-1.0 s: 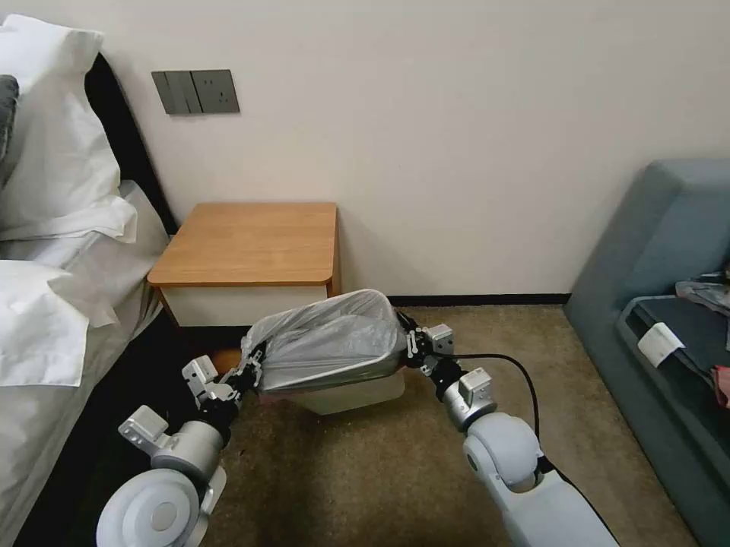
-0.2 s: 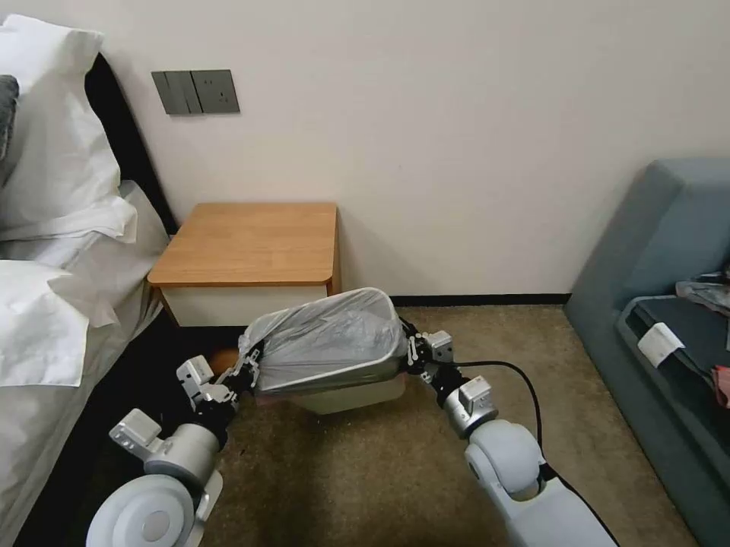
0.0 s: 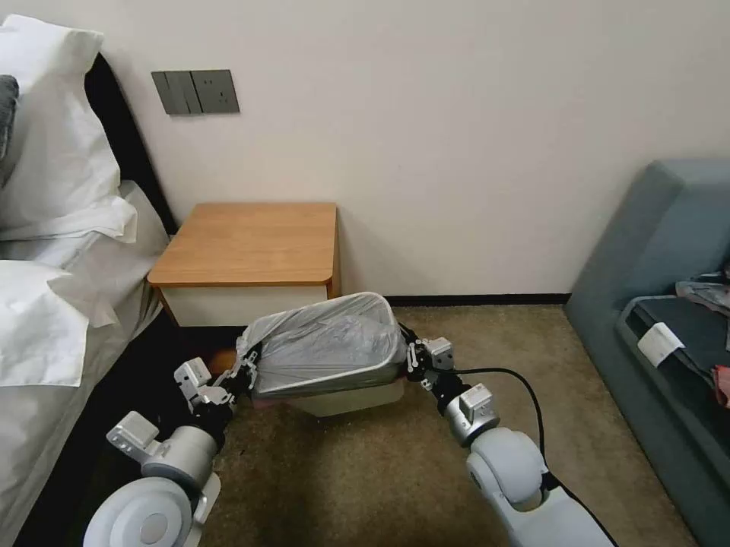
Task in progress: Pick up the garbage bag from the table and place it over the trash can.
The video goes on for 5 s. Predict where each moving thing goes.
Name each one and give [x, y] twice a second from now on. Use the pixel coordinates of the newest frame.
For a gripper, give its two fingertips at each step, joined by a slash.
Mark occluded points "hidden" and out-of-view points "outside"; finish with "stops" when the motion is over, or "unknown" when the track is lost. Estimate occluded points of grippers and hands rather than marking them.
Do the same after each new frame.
translucent garbage bag: [322, 345] [313, 340] [331, 361] [346, 379] [344, 379] [344, 376] [346, 372] [351, 375] [355, 379] [360, 387] [364, 392]
pale green trash can: [325, 356] [317, 345] [333, 366] [346, 382] [344, 381] [344, 377] [346, 375] [351, 378] [355, 383] [360, 389] [364, 394]
robot's left gripper: [253, 341]/[255, 339] [243, 342]/[245, 341] [251, 351]/[254, 350] [286, 357]/[289, 357] [285, 351]/[288, 351] [285, 344]/[288, 345] [285, 336]/[288, 337] [292, 337]/[295, 337] [298, 336]/[301, 337] [305, 341]/[308, 342] [311, 346]/[314, 348]
robot's right gripper: [402, 326]/[402, 326] [428, 319]/[404, 329] [466, 284]/[416, 302] [394, 283]/[355, 311] [325, 349]/[316, 363] [324, 356]/[324, 357] [318, 363]/[318, 363] [320, 366]/[320, 366] [324, 376]/[324, 376] [331, 376]/[331, 376] [340, 377]/[340, 377]

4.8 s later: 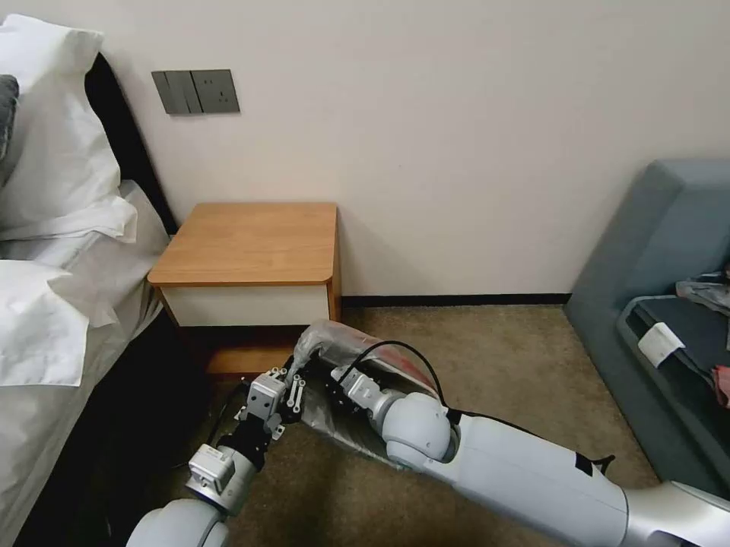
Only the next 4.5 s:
translucent garbage bag: [364, 391] [364, 394] [351, 395] [355, 406] [358, 416] [362, 426] [359, 434] stops
pale green trash can: [364, 393] [364, 395] [351, 398] [355, 411] [358, 424] [362, 438] [359, 443] stops
robot's left gripper: [309, 345]/[313, 347] [308, 347]/[312, 348] [293, 354]/[296, 355] [274, 367]/[277, 367] [286, 391]/[289, 390] [300, 410]/[303, 409] [293, 417]/[305, 414] [265, 418]/[306, 410] [191, 369]/[249, 364] [182, 371]/[245, 369]
robot's right gripper: [337, 376]/[337, 376] [342, 378]/[342, 378] [337, 379]/[337, 379] [335, 367]/[328, 372] [400, 299]/[366, 318] [480, 296]/[427, 318] [496, 300]/[441, 320] [496, 306]/[441, 324] [536, 380]/[478, 385] [557, 380]/[493, 381]

